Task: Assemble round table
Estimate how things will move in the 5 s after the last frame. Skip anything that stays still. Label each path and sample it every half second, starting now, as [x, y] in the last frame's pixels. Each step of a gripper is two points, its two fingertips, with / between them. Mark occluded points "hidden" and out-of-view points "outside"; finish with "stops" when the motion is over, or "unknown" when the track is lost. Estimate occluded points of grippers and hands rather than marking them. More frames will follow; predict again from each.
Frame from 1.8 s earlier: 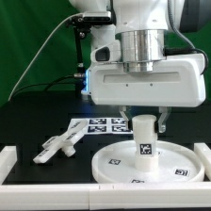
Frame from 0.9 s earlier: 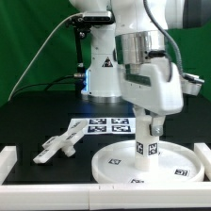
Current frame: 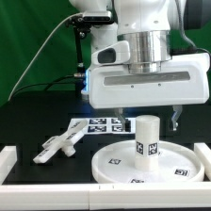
gripper: [131, 131]/[168, 130] [132, 133]/[166, 128] [135, 133]/[161, 128] [137, 131]/[160, 130] [136, 130]/[158, 132] [139, 128]/[153, 133] [136, 128]/[157, 134] [107, 107]/[129, 108] [92, 103]/[112, 103] [49, 116]/[59, 116] [45, 118]/[60, 117]

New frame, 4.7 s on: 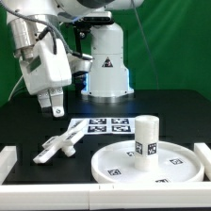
gripper: [48, 117]/[57, 117] [43, 119]/[62, 117] [48, 119]/[61, 118] [56, 122]/[66, 123] [59, 124]/[62, 128] [57, 126]/[58, 130] [56, 131]/[51, 139] [66, 135]/[62, 143] [67, 137]/[64, 145] [64, 136]/[61, 144] [67, 137]/[64, 146]

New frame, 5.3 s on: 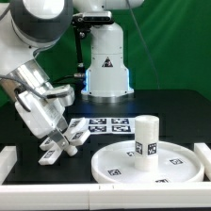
white cross-shaped table base: [65, 142] [66, 141] [75, 120] [85, 101] [114, 95] [137, 92] [146, 96] [149, 101] [149, 106] [147, 113] [147, 113]
gripper: [68, 138]/[65, 147] [67, 139]/[66, 145] [72, 114]/[75, 117] [78, 104]/[84, 105] [115, 87]/[131, 88] [127, 91]/[144, 91] [134, 92]/[152, 92] [139, 98]/[158, 100] [139, 106]/[158, 108] [137, 112]/[156, 114] [137, 112]/[156, 114]

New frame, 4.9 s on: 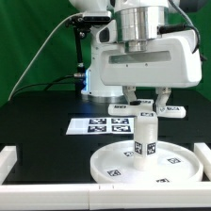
gripper: [137, 112]/[156, 114] [144, 112]/[151, 115] [148, 112]/[145, 116] [147, 95]/[153, 98] [142, 95]/[166, 94] [132, 104]/[169, 102] [131, 108]/[168, 106] [131, 113]/[168, 112] [135, 114]/[162, 114] [141, 114]/[158, 117] [146, 113]/[152, 118]

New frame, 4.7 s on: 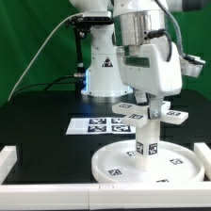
gripper: [144, 113]/[154, 118] [145, 113]/[153, 120] [140, 98]/[165, 102] [130, 102]/[166, 101] [126, 105]/[164, 101] [130, 112]/[167, 108] [132, 117]/[162, 114] [136, 115]/[160, 116] [143, 113]/[154, 118] [140, 112]/[156, 119] [137, 103]/[171, 106]

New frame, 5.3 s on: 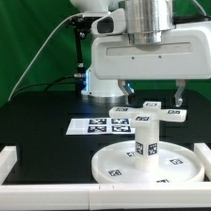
gripper: [135, 104]/[172, 106] [133, 108]/[169, 103] [133, 111]/[166, 106] [129, 115]/[162, 110] [134, 114]/[158, 111] [137, 112]/[160, 114] [140, 111]/[156, 116] [148, 110]/[149, 116] [144, 104]/[159, 111] [139, 101]/[170, 106] [137, 104]/[176, 103]

